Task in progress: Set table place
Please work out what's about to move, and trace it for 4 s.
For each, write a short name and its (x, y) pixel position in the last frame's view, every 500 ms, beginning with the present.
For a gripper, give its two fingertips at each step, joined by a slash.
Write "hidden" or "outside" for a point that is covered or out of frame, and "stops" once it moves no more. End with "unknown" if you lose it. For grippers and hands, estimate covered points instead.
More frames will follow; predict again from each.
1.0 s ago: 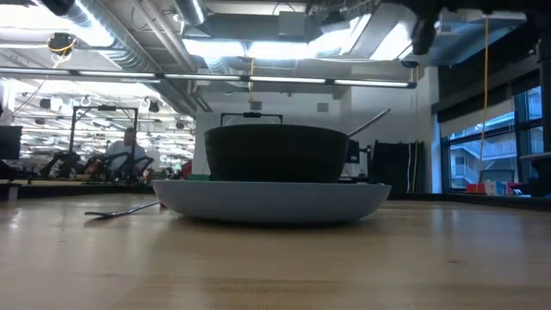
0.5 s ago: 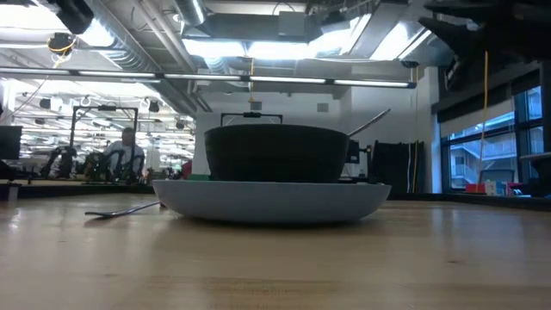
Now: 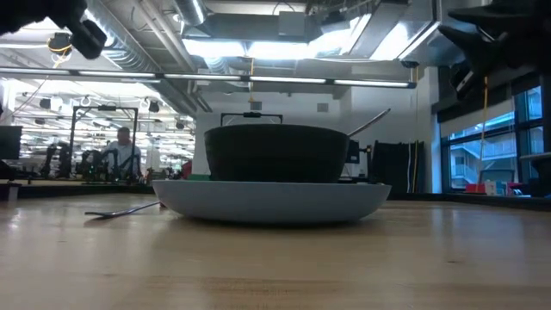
robot's left gripper: outside outside (78, 34)/(75, 30) (80, 34)/(79, 34) (83, 37)/(77, 30) stops
robot's right gripper: (446, 23)/(438, 35) (450, 25)/(442, 36) (449, 78)/(443, 88) (460, 133)/(454, 140) (459, 106)/(452, 115) (465, 62)/(456, 69) stops

